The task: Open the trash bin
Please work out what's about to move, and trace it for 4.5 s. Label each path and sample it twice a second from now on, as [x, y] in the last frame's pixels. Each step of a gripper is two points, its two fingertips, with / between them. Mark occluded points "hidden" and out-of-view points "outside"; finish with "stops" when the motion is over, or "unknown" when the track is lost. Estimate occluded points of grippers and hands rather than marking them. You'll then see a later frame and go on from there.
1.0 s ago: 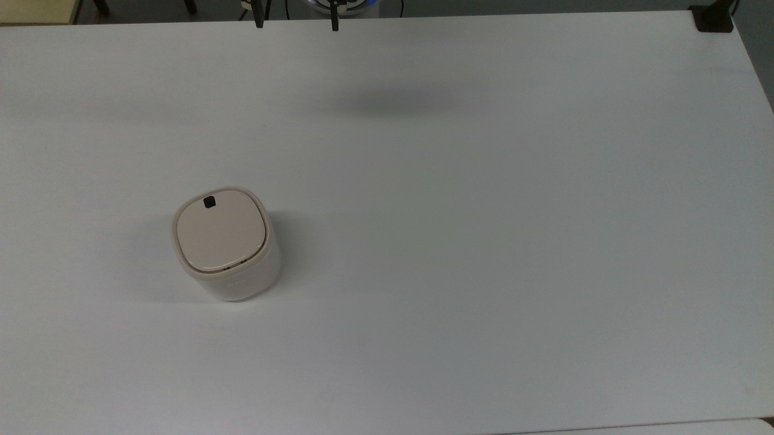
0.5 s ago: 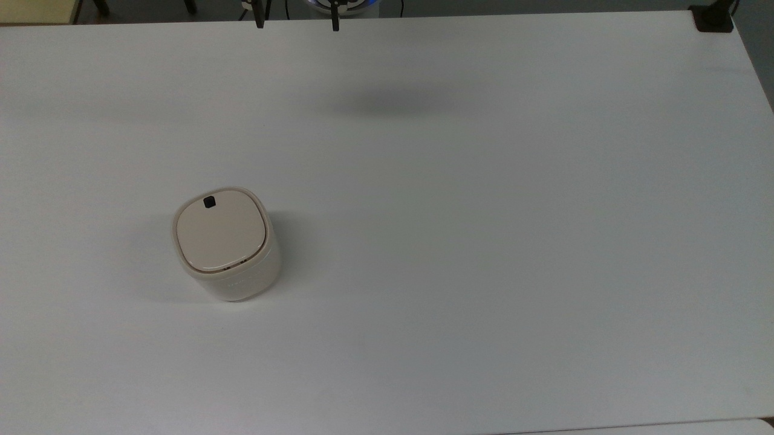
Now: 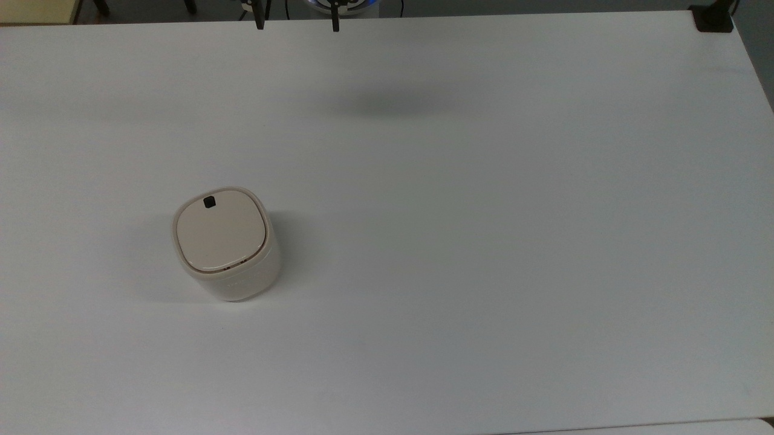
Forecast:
gripper: [265, 29]/[332, 31] [236, 52]/[300, 50] [202, 129]/[217, 131] [194, 185]/[195, 186] [199, 206]/[200, 206] [199, 210]/[200, 210] [179, 186]/[180, 186] [208, 96]/[219, 100] [260, 25]/[318, 34] [273, 28]/[338, 34]

